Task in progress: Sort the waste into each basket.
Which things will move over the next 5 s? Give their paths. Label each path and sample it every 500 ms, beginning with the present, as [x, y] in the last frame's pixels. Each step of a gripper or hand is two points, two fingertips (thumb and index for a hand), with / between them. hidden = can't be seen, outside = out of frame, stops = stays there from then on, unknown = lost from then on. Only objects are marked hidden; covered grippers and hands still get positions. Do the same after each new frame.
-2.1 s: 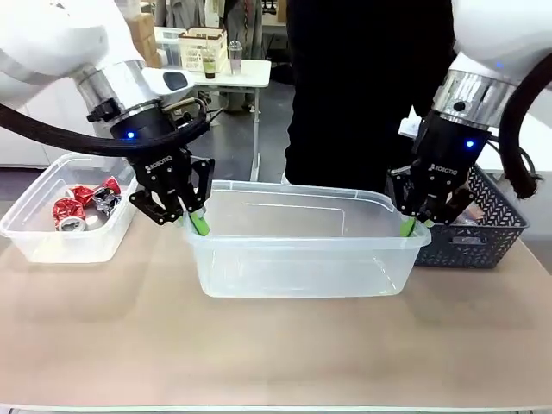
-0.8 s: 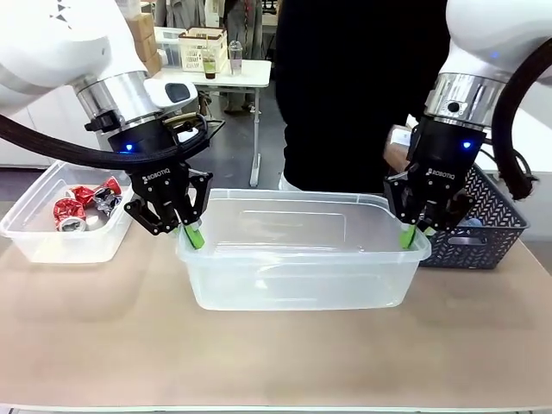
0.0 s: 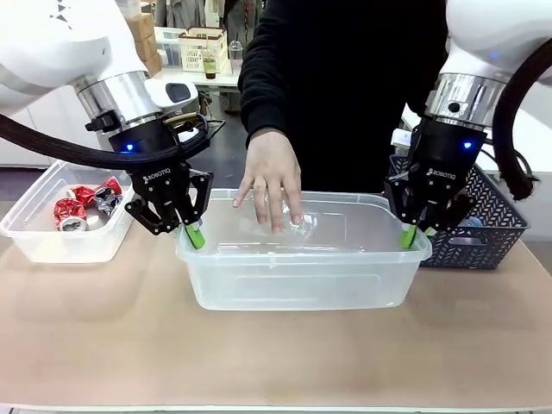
clear plastic bin: [304, 249] [304, 249] [304, 249] [304, 249] [304, 249] [304, 249] [304, 249] [304, 249] [305, 240] [311, 195] [307, 161]
crushed clear plastic bottle: [279, 222] [274, 227] [270, 232] [255, 234] [239, 236] [239, 236] [239, 236] [239, 236] [241, 228] [252, 189] [253, 165]
large clear plastic bottle: hidden hidden [299, 169] [315, 198] [320, 215] [320, 215] [320, 215] [320, 215] [321, 207] [322, 169] [309, 148]
small bottle with blue cap and pink label: [464, 226] hidden hidden hidden hidden [326, 148] [318, 244] [332, 271] [332, 259] [334, 218] [315, 187]
hand on the left: [292, 198]/[297, 223] [305, 183]/[297, 203] [318, 168]/[297, 184] [340, 172]/[335, 195] [344, 126]/[348, 147] [322, 131]/[323, 158] [286, 153]/[292, 182] [248, 106]/[260, 129] [224, 139]/[226, 173] [224, 135]/[223, 168] [232, 130]/[238, 160]
hand on the right: outside outside [461, 216]/[477, 227] [461, 216]/[475, 228] outside outside outside outside [395, 136]/[382, 167] [376, 134]/[375, 171] [372, 123]/[367, 157]
robot's left gripper: [199, 247]/[196, 248] [199, 247]/[196, 248] [199, 247]/[196, 248] [199, 247]/[196, 248] [199, 247]/[196, 248] [199, 247]/[196, 248] [199, 247]/[196, 248] [199, 247]/[196, 248] [199, 248]/[195, 249] [226, 194]/[223, 195] [228, 168]/[226, 169]
robot's right gripper: [410, 249]/[405, 247] [410, 249]/[405, 247] [410, 249]/[405, 247] [410, 249]/[405, 247] [410, 249]/[405, 248] [410, 249]/[405, 248] [410, 249]/[405, 248] [410, 249]/[405, 248] [410, 249]/[405, 247] [402, 191]/[398, 190] [387, 186]/[383, 185]

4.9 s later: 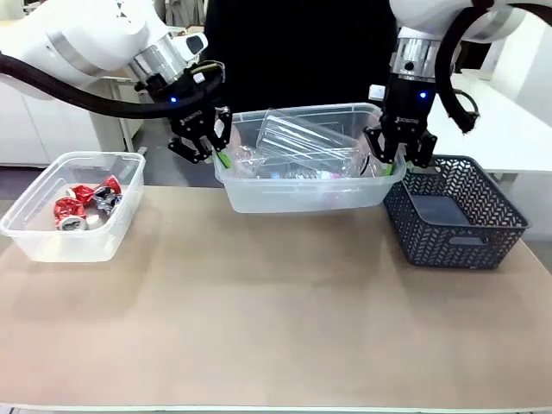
clear plastic bin: [309, 160] [301, 166] [302, 168] [302, 168] [301, 173] [299, 176] [296, 178] [295, 177] [294, 177] [283, 176] [262, 160]
crushed clear plastic bottle: [254, 162] [246, 174] [248, 176] [248, 176] [248, 180] [248, 182] [246, 183] [244, 181] [243, 181] [237, 181] [226, 161]
large clear plastic bottle: [310, 146] [304, 155] [305, 157] [305, 157] [306, 163] [307, 169] [304, 171] [304, 170] [303, 170] [291, 170] [274, 156]
small bottle with blue cap and pink label: [316, 184] [311, 199] [313, 201] [313, 201] [313, 205] [312, 208] [309, 209] [308, 208] [307, 208] [295, 205] [265, 184]
hand on the left: [233, 129]/[239, 159] [229, 138]/[233, 166] [229, 139]/[234, 166] [229, 139]/[234, 166] [226, 140]/[232, 170] [220, 140]/[229, 172] [217, 139]/[227, 172] [217, 138]/[226, 171] [216, 138]/[226, 171] [211, 134]/[224, 171] [204, 110]/[211, 145]
hand on the right: [373, 125]/[368, 157] [368, 113]/[362, 155] [367, 114]/[362, 157] [367, 114]/[362, 157] [365, 121]/[362, 160] [366, 128]/[361, 165] [363, 132]/[358, 167] [363, 132]/[357, 167] [362, 132]/[356, 167] [348, 132]/[343, 168] [339, 132]/[332, 172]
robot's left gripper: [229, 167]/[227, 168] [222, 175]/[219, 176] [223, 177]/[220, 178] [223, 177]/[220, 178] [237, 165]/[201, 181] [235, 149]/[197, 166] [232, 154]/[191, 172] [232, 154]/[191, 172] [232, 154]/[191, 172] [207, 175]/[160, 191] [164, 211]/[114, 222]
robot's right gripper: [389, 184]/[385, 184] [381, 189]/[377, 189] [383, 189]/[379, 188] [383, 189]/[379, 188] [402, 177]/[371, 173] [410, 178]/[375, 174] [415, 179]/[371, 173] [415, 178]/[371, 173] [415, 178]/[371, 173] [438, 191]/[392, 171] [484, 225]/[437, 194]

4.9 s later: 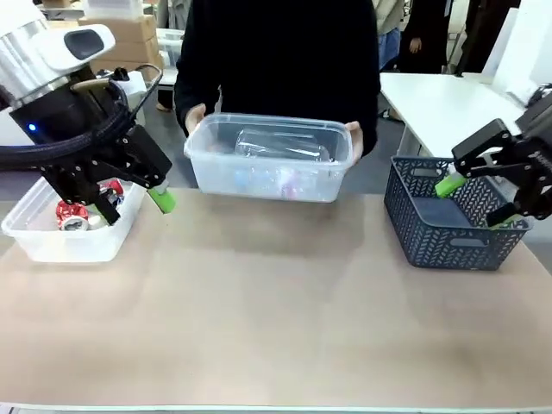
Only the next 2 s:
clear plastic bin: [269, 158] [233, 169] [177, 210] stops
crushed clear plastic bottle: [229, 160] [212, 168] [181, 193] stops
large clear plastic bottle: [284, 152] [235, 172] [191, 217] stops
small bottle with blue cap and pink label: [278, 184] [214, 185] [158, 220] stops
hand on the left: [203, 106]/[210, 148] [210, 127]/[219, 137] [190, 160]/[179, 164] outside outside
hand on the right: [347, 126]/[341, 165] [309, 157]/[296, 200] [304, 144]/[290, 155] [324, 170]/[320, 181] [339, 191]/[343, 201]
robot's left gripper: [164, 211]/[114, 221] [167, 211]/[118, 223] [116, 125]/[111, 179] [126, 133]/[116, 184] [123, 132]/[114, 183]
robot's right gripper: [485, 225]/[438, 193] [479, 221]/[436, 183] [518, 144]/[537, 62] [512, 151]/[525, 70] [517, 152]/[531, 70]

